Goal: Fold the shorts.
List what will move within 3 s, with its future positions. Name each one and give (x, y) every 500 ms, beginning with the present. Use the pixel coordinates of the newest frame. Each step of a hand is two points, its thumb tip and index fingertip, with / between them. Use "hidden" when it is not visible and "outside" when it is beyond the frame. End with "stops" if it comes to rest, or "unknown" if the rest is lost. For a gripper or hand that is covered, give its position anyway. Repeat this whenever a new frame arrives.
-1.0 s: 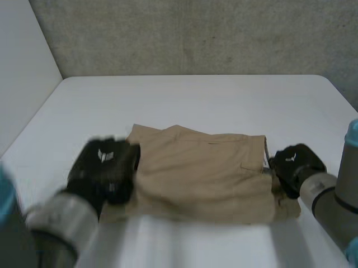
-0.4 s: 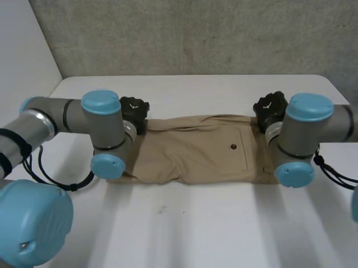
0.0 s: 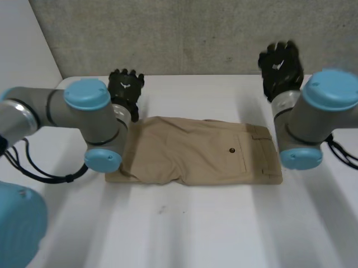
khaki shorts: (196, 151) (196, 151) (196, 151) (208, 154) (228, 161) (210, 170) (210, 170)
left black robot hand: (135, 119)/(142, 76) (138, 180)/(147, 131) (124, 182)/(129, 133) (122, 181)/(127, 132) (125, 176)/(130, 125) (148, 162)/(152, 109) (191, 189)/(192, 145)
right black robot hand: (267, 95)/(261, 56) (267, 174)/(259, 143) (267, 184)/(259, 155) (265, 158)/(257, 142) (250, 136)/(229, 112) (221, 162)/(196, 115) (237, 178)/(224, 140)

